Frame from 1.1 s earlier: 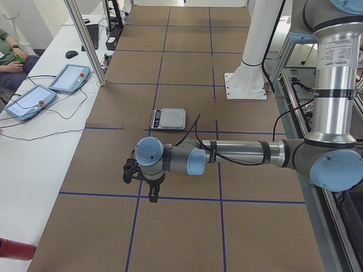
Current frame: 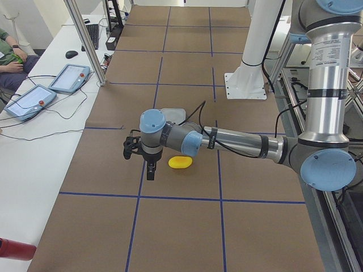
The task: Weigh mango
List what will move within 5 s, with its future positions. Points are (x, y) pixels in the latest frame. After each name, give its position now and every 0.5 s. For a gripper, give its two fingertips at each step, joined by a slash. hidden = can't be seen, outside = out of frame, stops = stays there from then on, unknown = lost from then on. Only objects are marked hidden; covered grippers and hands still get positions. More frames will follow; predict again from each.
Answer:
yellow mango: (180, 162) (180, 162) (180, 162) (181, 161) (183, 156) (181, 148) (175, 133) (169, 118) (167, 111) (170, 114) (170, 114)
robot gripper: (150, 180)/(152, 168) (161, 176)/(162, 165) (172, 173)/(172, 162) (180, 169)/(180, 159) (183, 164)/(183, 155) (182, 154)/(182, 146) (175, 139)/(176, 132) (169, 124)/(169, 117) (166, 116)/(167, 109) (169, 118)/(169, 111) (165, 115)/(165, 107)

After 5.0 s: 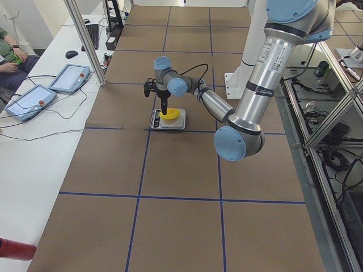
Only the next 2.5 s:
robot gripper: (164, 114)/(165, 107) (141, 122)/(144, 114) (142, 164)/(145, 152) (145, 207)/(147, 193) stops

